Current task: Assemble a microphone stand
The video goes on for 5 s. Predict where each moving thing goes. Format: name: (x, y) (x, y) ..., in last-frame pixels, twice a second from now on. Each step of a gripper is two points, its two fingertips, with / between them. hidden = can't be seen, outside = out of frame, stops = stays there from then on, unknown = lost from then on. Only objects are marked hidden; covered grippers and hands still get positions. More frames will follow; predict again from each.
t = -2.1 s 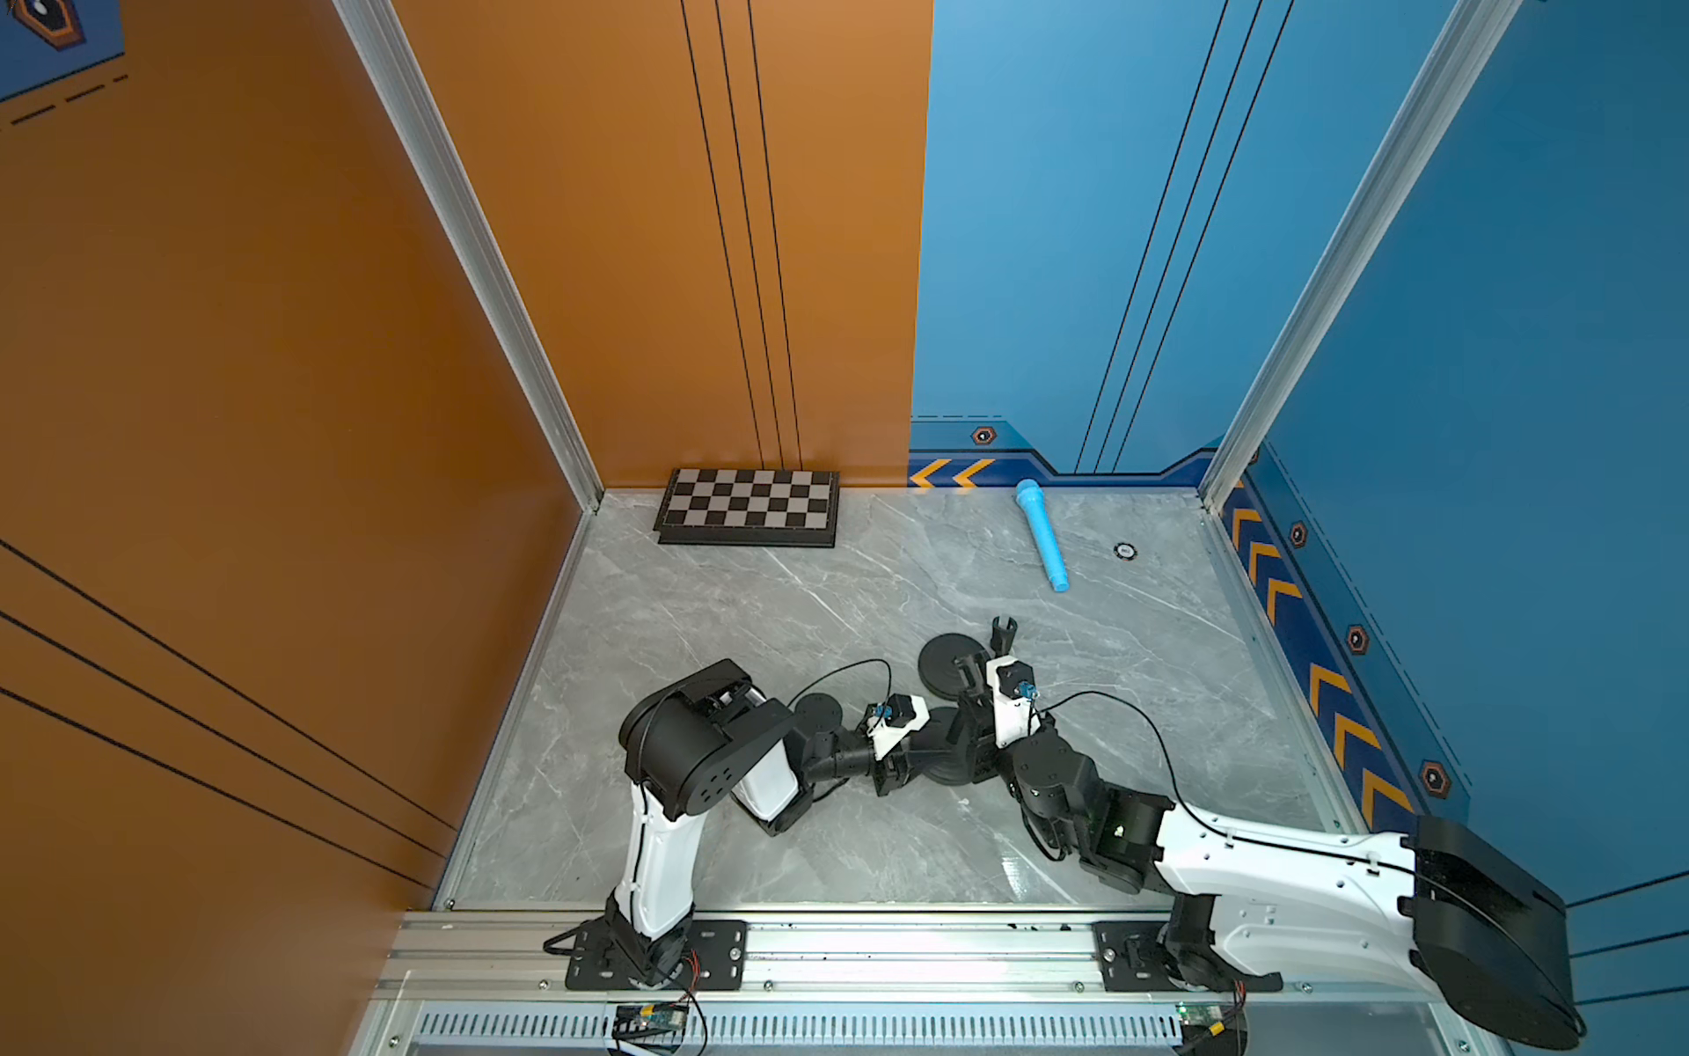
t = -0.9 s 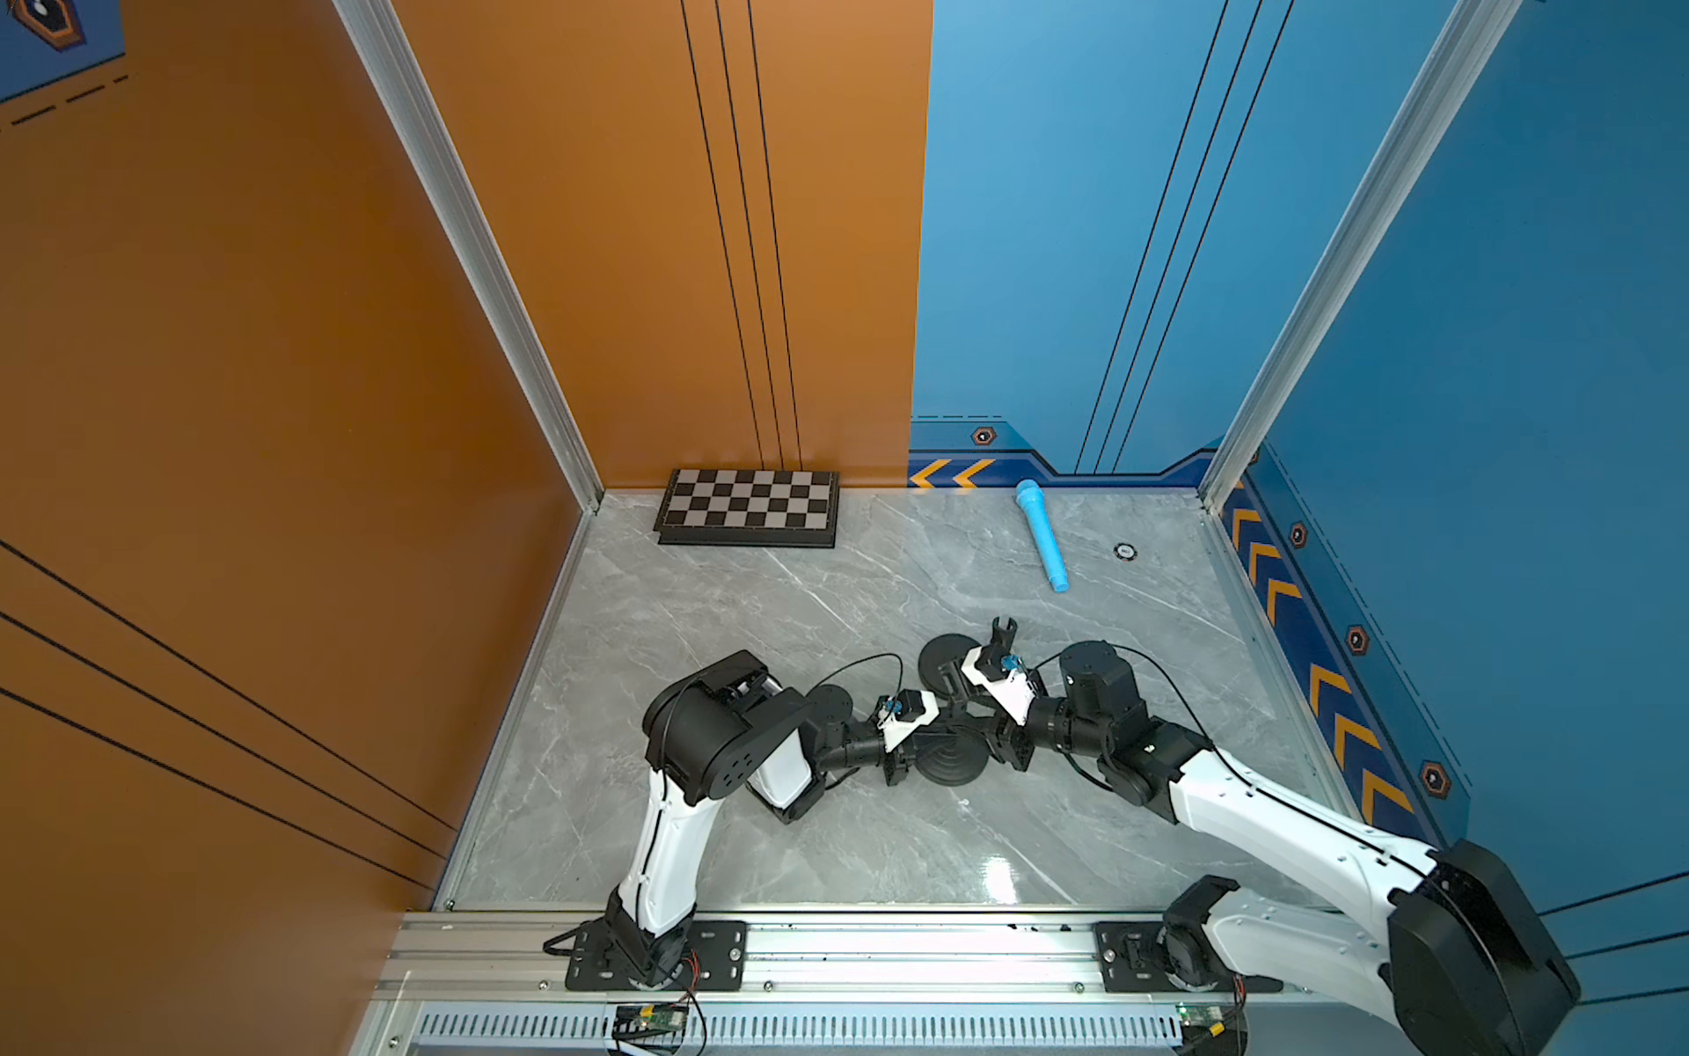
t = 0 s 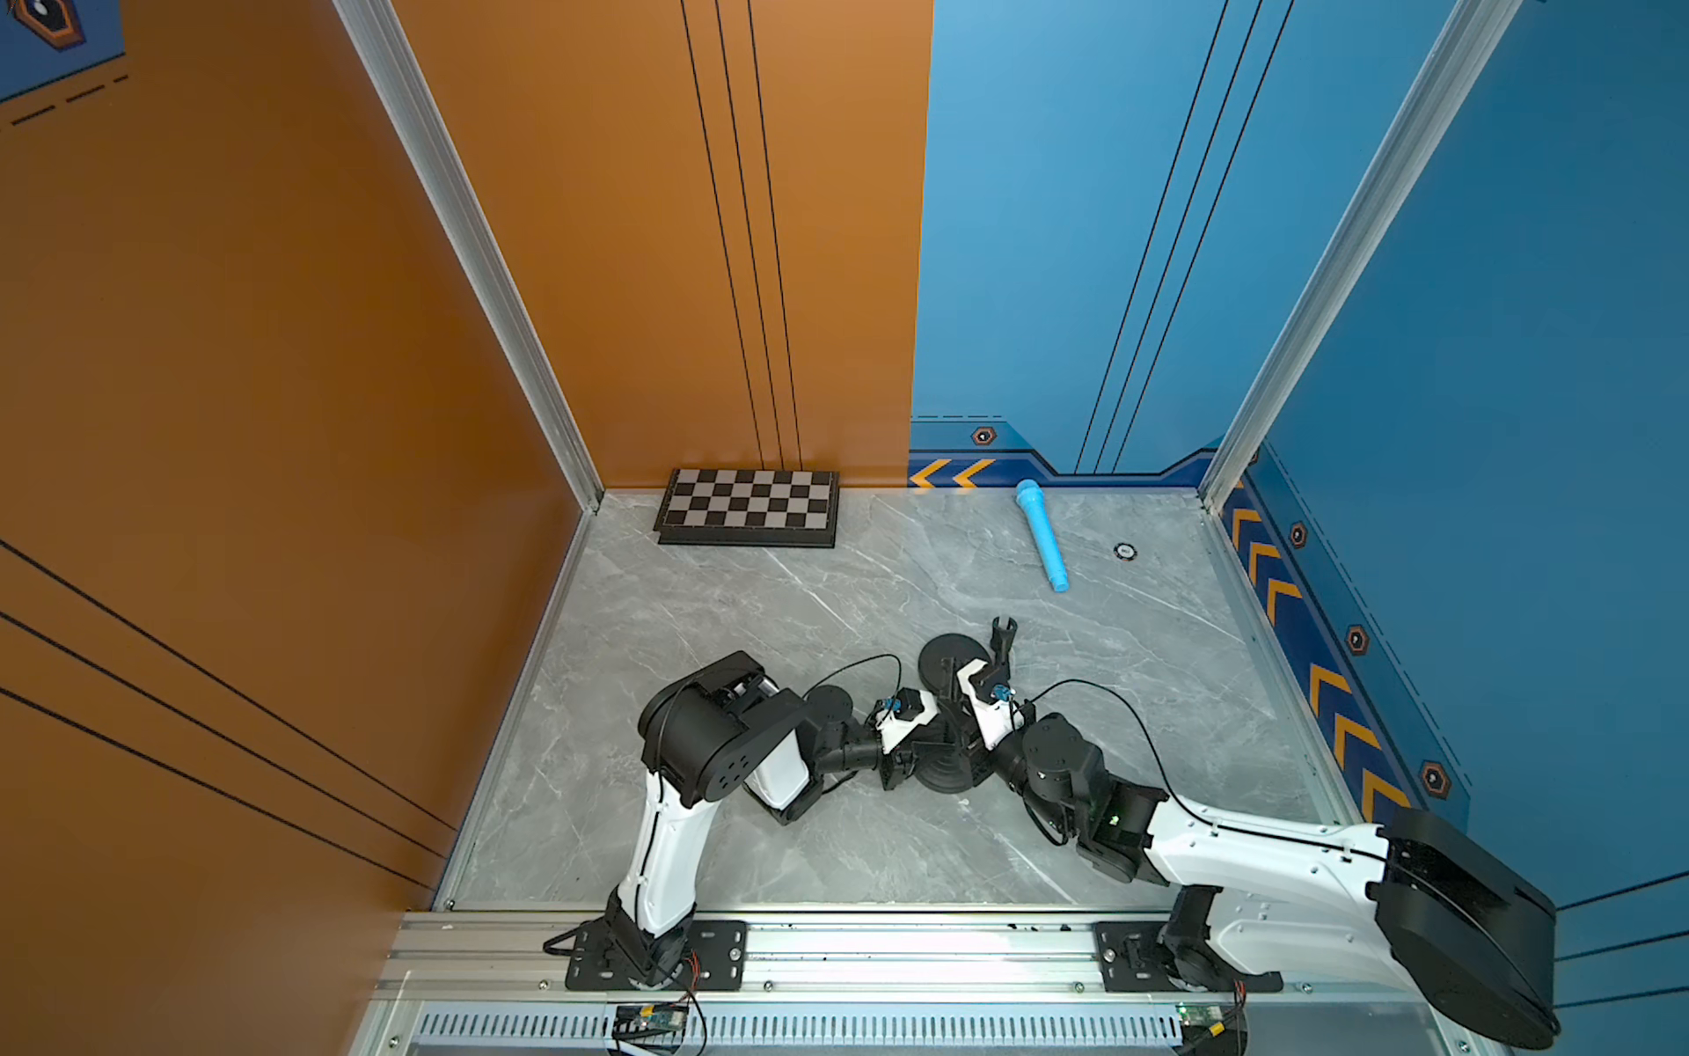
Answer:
black round stand base: (950, 752) (950, 752) (950, 752) (947, 750) (947, 750) (946, 750) (948, 750) (983, 704) (1017, 664) (1037, 648) (1057, 632)
black pole with mic clip: (963, 702) (966, 702) (964, 702) (961, 700) (961, 700) (959, 698) (961, 697) (1000, 654) (1036, 614) (1056, 596) (1075, 577)
robot's left gripper: (949, 728)/(955, 749) (964, 730)/(967, 740) (961, 733)/(964, 743) (955, 726)/(959, 738) (955, 729)/(959, 740) (954, 728)/(957, 740) (938, 721)/(949, 752) (913, 721)/(927, 756) stops
robot's right gripper: (943, 700)/(954, 692) (949, 711)/(971, 693) (950, 706)/(964, 684) (945, 700)/(956, 693) (940, 699)/(968, 684) (940, 700)/(960, 684) (937, 701)/(949, 691) (975, 656)/(989, 647) (1066, 588)/(1081, 585) (1077, 565)/(1092, 563) (1073, 566)/(1090, 563)

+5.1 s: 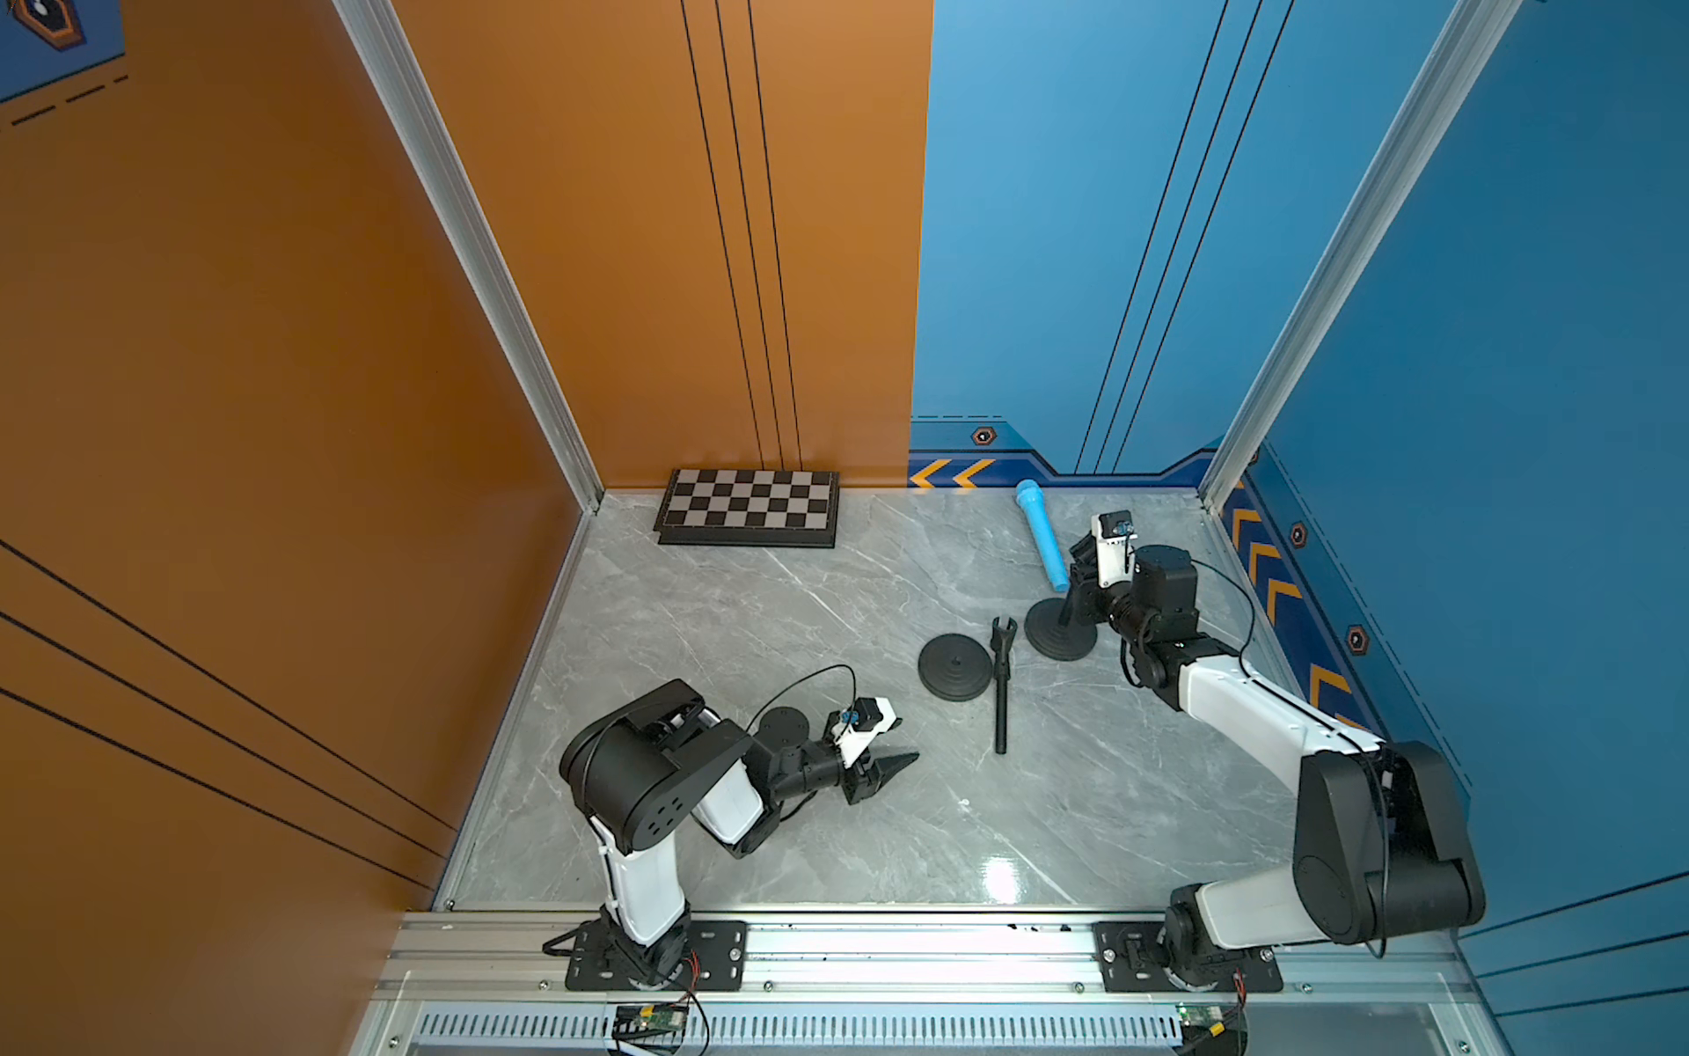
black pole with mic clip: (1003, 681) (1003, 681) (1003, 681) (1003, 681) (1003, 681) (1011, 684) (1008, 684) (1004, 672) (996, 667) (977, 686) (955, 688)
robot's left gripper: (901, 723)/(916, 755) (897, 721)/(915, 752) (879, 712)/(903, 743) (815, 702)/(865, 731) (811, 703)/(862, 726) (812, 706)/(862, 726) (818, 709)/(866, 731) (841, 691)/(884, 712) (922, 688)/(946, 711) (978, 724)/(985, 747) (982, 732)/(984, 739)
robot's right gripper: (1073, 567)/(1092, 563) (1057, 599)/(1120, 586) (1043, 656)/(1106, 657) (1006, 688)/(1057, 693) (997, 661)/(1030, 665) (994, 660)/(1023, 664) (1003, 673)/(1018, 675) (996, 641)/(1011, 643) (984, 656)/(997, 652) (959, 680)/(970, 672) (946, 682)/(959, 673)

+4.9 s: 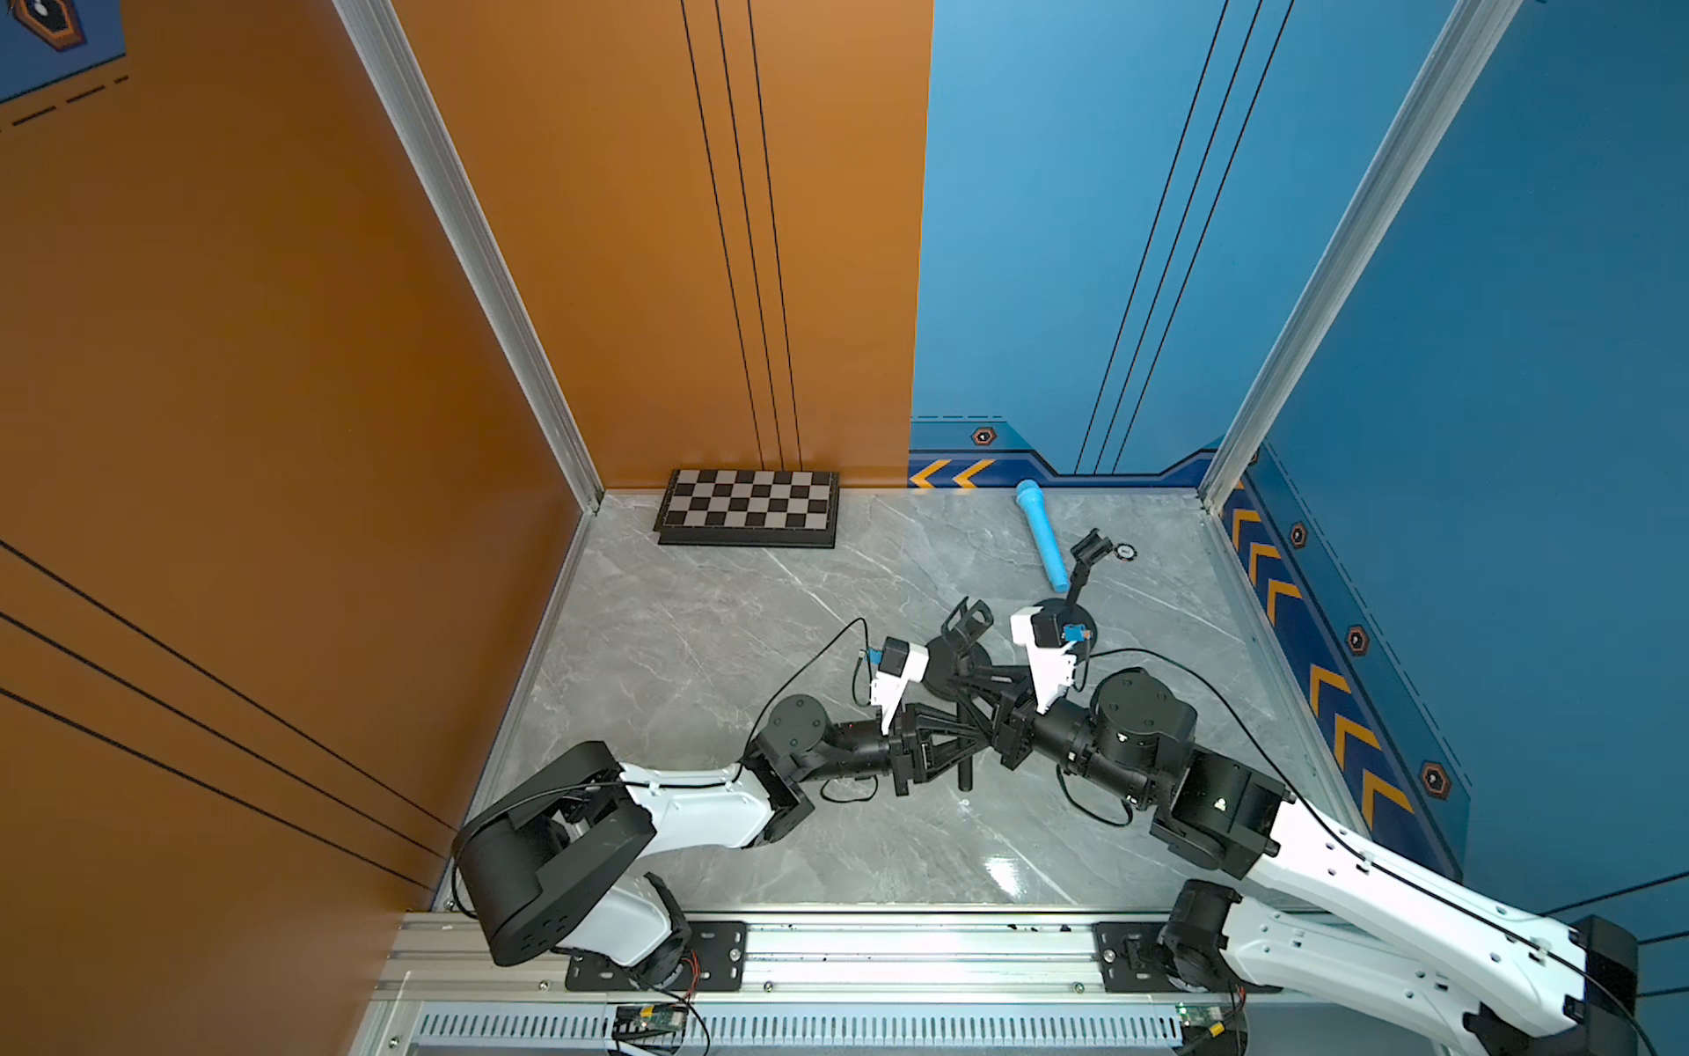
black round stand base: (955, 665) (955, 665) (955, 665) (955, 665) (949, 675) (932, 735) (924, 771) stops
black pole with mic clip: (966, 686) (909, 693) (852, 700) (830, 704) (831, 705) (833, 706) (842, 710) (866, 704) (896, 725) (913, 740) (926, 737)
robot's left gripper: (986, 732)/(987, 737) (874, 700)/(880, 704) (842, 707)/(850, 714) (837, 718)/(845, 725) (836, 716)/(844, 724) (835, 720)/(844, 727) (842, 724)/(850, 731) (879, 723)/(886, 732) (917, 754)/(921, 766) (937, 786)/(938, 800) (941, 783)/(943, 797)
robot's right gripper: (948, 681)/(961, 672) (974, 640)/(1016, 637) (952, 620)/(1002, 623) (959, 659)/(1006, 660) (955, 661)/(1000, 660) (931, 749)/(975, 736) (928, 717)/(981, 702) (906, 776)/(940, 727) (896, 782)/(914, 716) (909, 770)/(912, 731) (907, 765)/(909, 744)

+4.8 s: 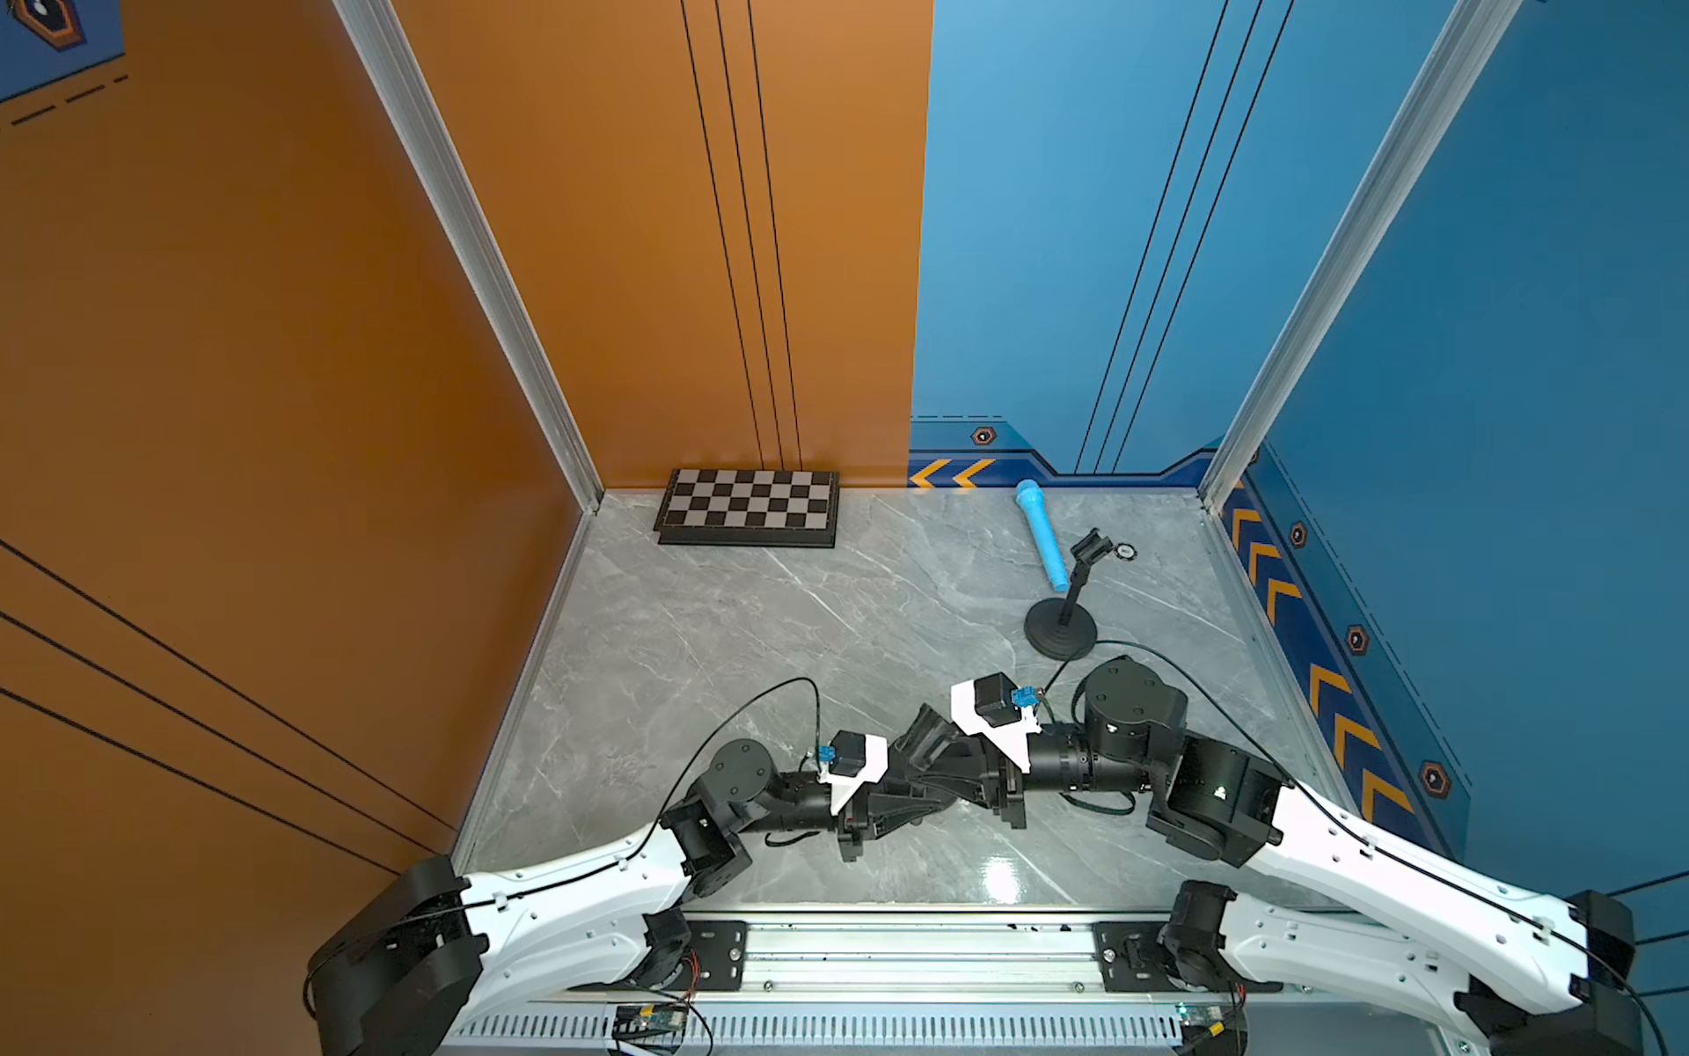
black pole with mic clip: (921, 747) (934, 721) (937, 713) (933, 718) (935, 721) (941, 721) (947, 724) (948, 728) (940, 725) (926, 723) (924, 721)
robot's left gripper: (941, 790)/(942, 804) (913, 720)/(941, 791) (877, 709)/(920, 762) (874, 711)/(916, 762) (877, 713)/(918, 766) (880, 712)/(921, 764) (924, 715)/(952, 759) (951, 733)/(960, 750) (942, 737)/(946, 747) (931, 733)/(935, 743) (929, 731)/(933, 741)
robot's right gripper: (907, 773)/(907, 752) (917, 712)/(927, 697) (921, 689)/(932, 679) (914, 706)/(925, 696) (927, 714)/(938, 704) (928, 711)/(939, 701) (932, 717)/(943, 707) (937, 724)/(949, 714) (922, 721)/(933, 710) (910, 719)/(920, 707) (910, 742)/(919, 716)

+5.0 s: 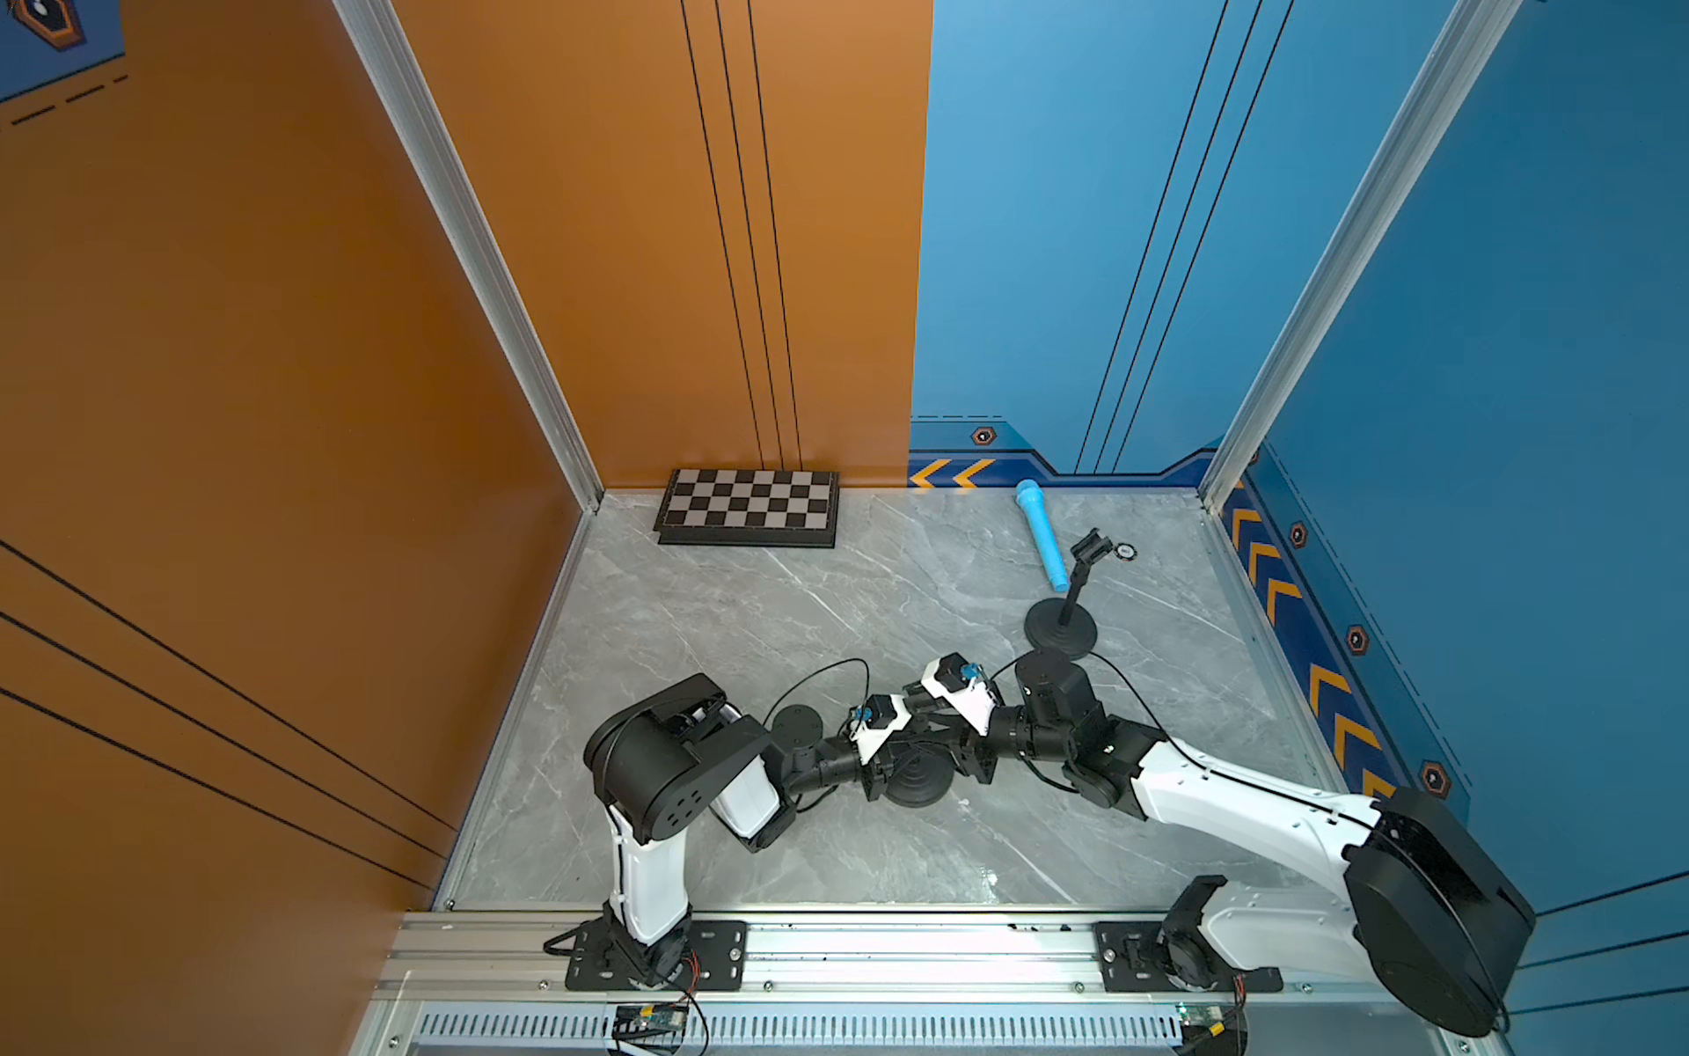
robot's right gripper: (910, 742)/(919, 716) (910, 741)/(921, 709) (913, 717)/(920, 699) (910, 708)/(921, 701) (914, 710)/(936, 686) (904, 697)/(917, 678) (905, 689)/(920, 683) (902, 698)/(929, 668) (897, 691)/(906, 677) (901, 690)/(918, 683) (910, 704)/(931, 675)

